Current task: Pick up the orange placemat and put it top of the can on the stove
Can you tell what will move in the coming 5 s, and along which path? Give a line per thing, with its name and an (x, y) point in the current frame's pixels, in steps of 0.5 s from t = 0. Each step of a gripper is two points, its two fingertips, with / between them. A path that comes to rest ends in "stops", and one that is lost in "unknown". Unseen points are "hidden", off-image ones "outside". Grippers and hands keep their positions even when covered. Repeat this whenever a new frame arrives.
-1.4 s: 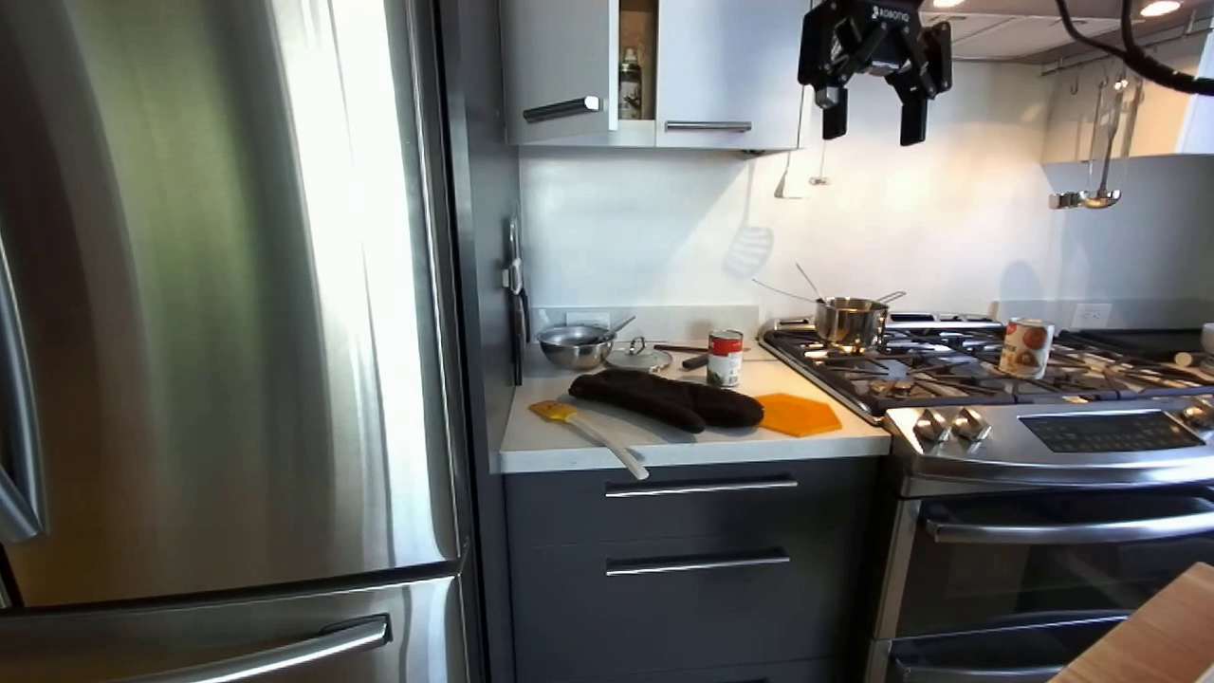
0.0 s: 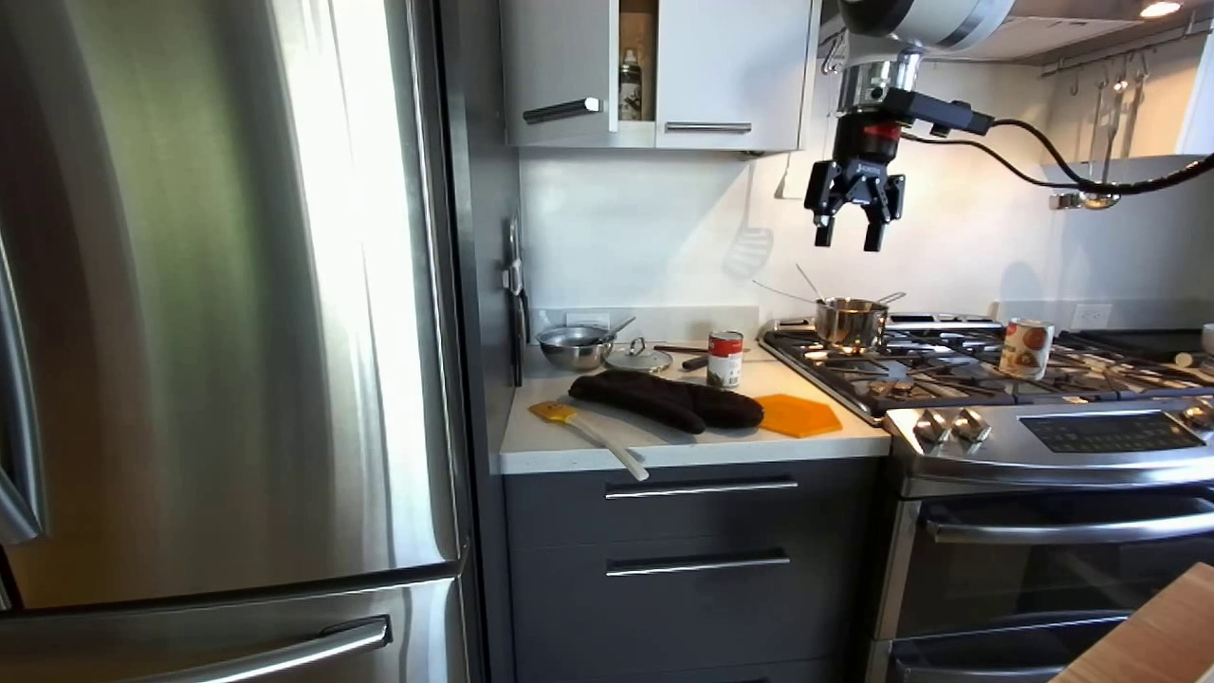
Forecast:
gripper: (870, 252)/(825, 248) (848, 270)/(804, 268) (822, 309)/(783, 311) (818, 336)/(787, 339) (816, 339)/(785, 341) (823, 348)/(793, 350) (829, 364)/(799, 367) (824, 381)/(799, 386) (818, 390)/(798, 395) (813, 397)/(795, 401) (809, 403)/(798, 406)

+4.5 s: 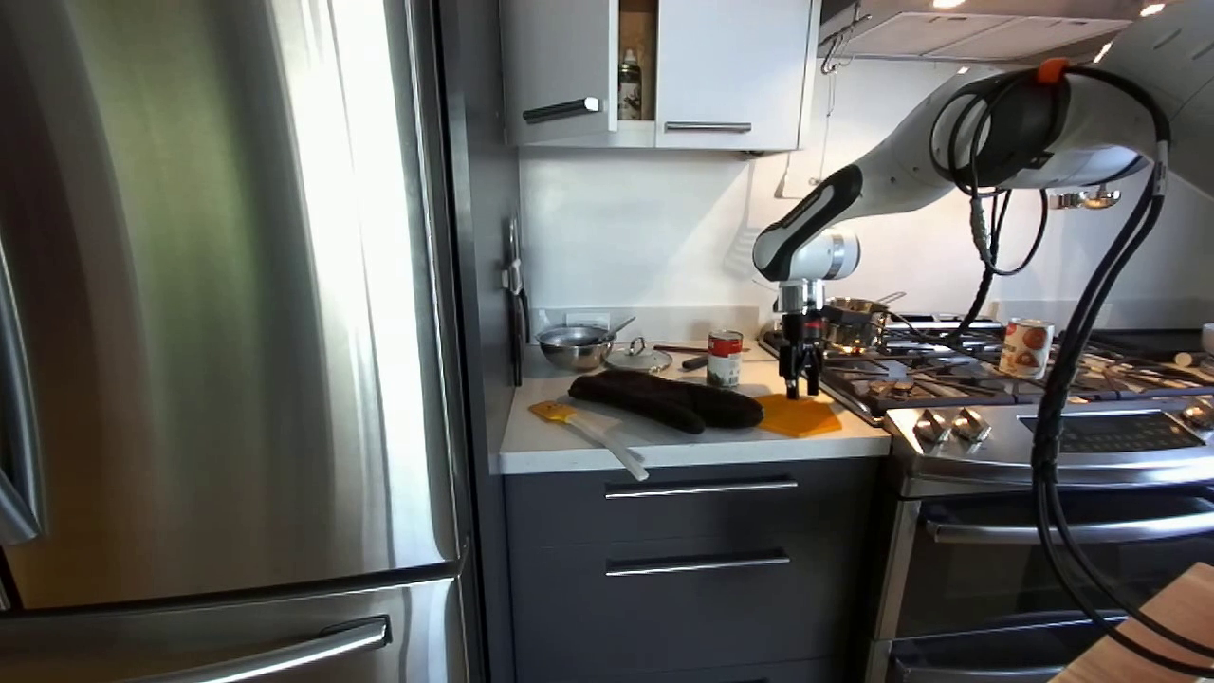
orange hexagonal placemat: (795, 414) (795, 414) (794, 415) (793, 415) (793, 415) (792, 415) (791, 410) (790, 402) (795, 379) (807, 351) (812, 330)
gripper: (814, 396)/(795, 401) (810, 403)/(797, 406) (805, 401)/(796, 404) (795, 393)/(785, 397) (790, 399)/(783, 403) (789, 400)/(785, 402) (786, 400)/(785, 401) (786, 378)/(784, 378) (795, 349)/(793, 350) (807, 319)/(805, 319) (816, 297)/(814, 297)

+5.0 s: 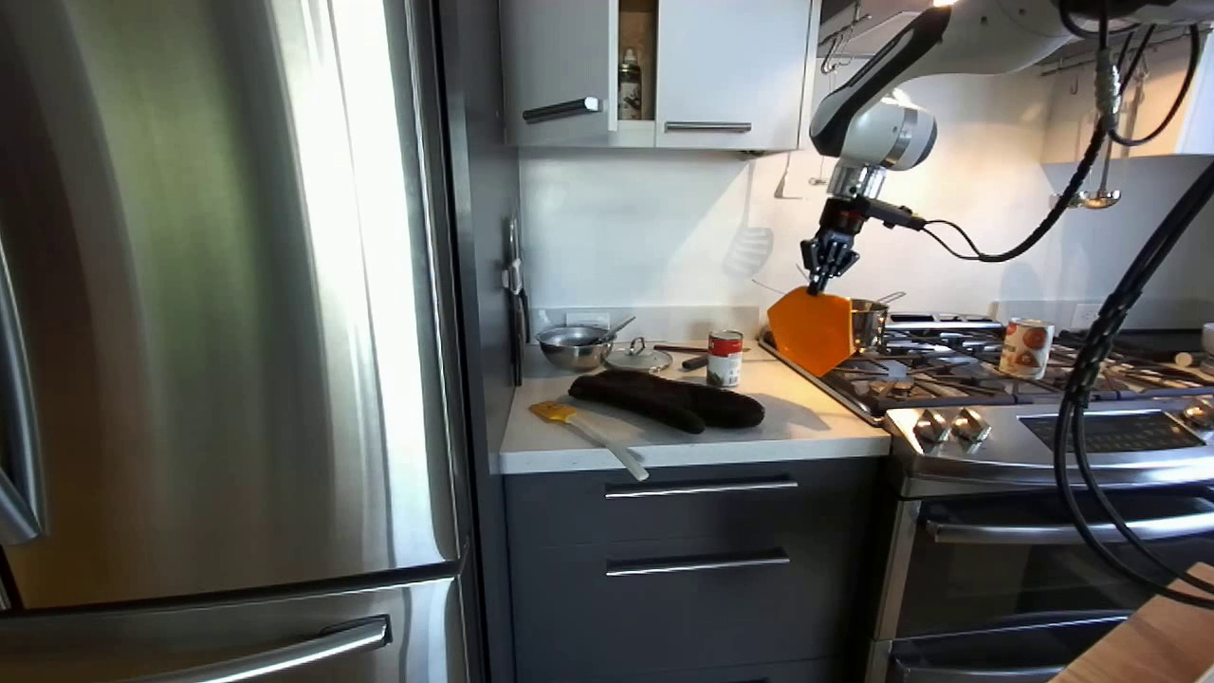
orange hexagonal placemat: (812, 330) (840, 296) (886, 282) (938, 273) (960, 270) (960, 269) (970, 274) (983, 289) (994, 297) (1013, 309) (1033, 314)
gripper: (816, 297)/(814, 297) (849, 265)/(845, 264) (899, 250)/(896, 248) (952, 245)/(949, 243) (980, 241)/(977, 238) (980, 241)/(977, 239) (993, 247)/(990, 244) (1012, 261)/(1009, 259) (1024, 269)/(1021, 266) (1046, 281)/(1043, 279) (1084, 291)/(1080, 289)

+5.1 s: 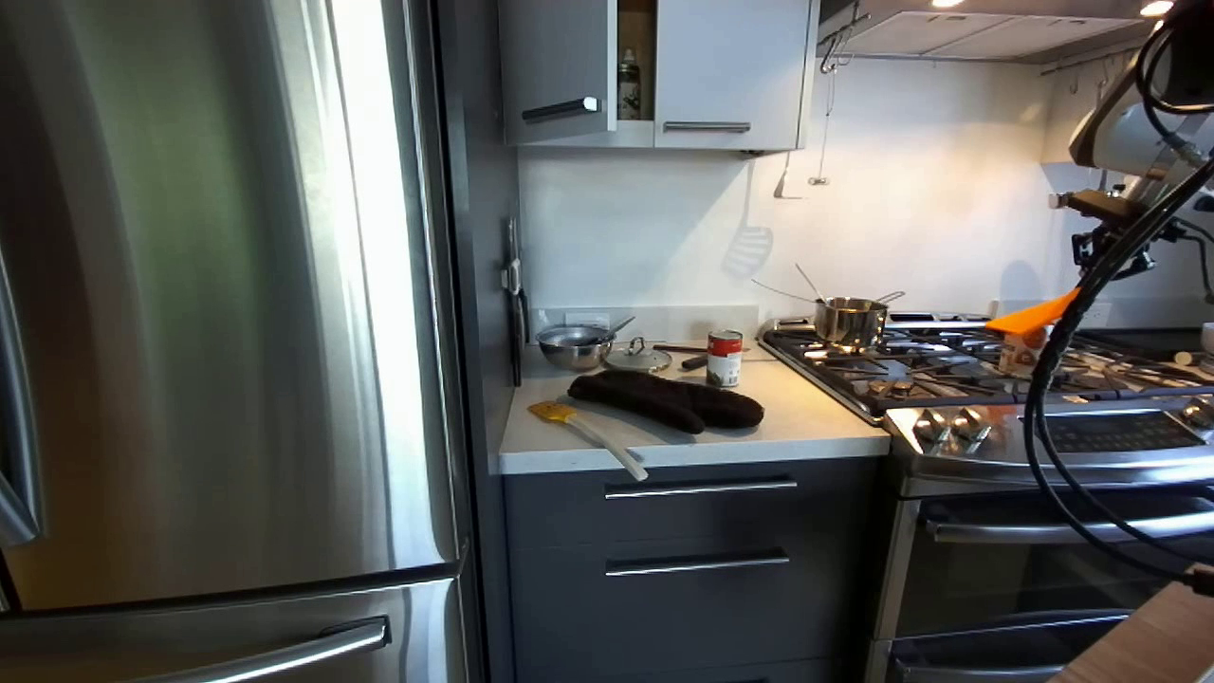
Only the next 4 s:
gripper: (1086, 293)/(1082, 291) (1088, 310)/(1083, 309) (1089, 322)/(1084, 320) (1094, 326)/(1076, 320) (1108, 317)/(1060, 304) (1087, 294)/(1032, 282) (1036, 268)/(981, 264) (1034, 267)/(978, 269) (1045, 267)/(988, 270)

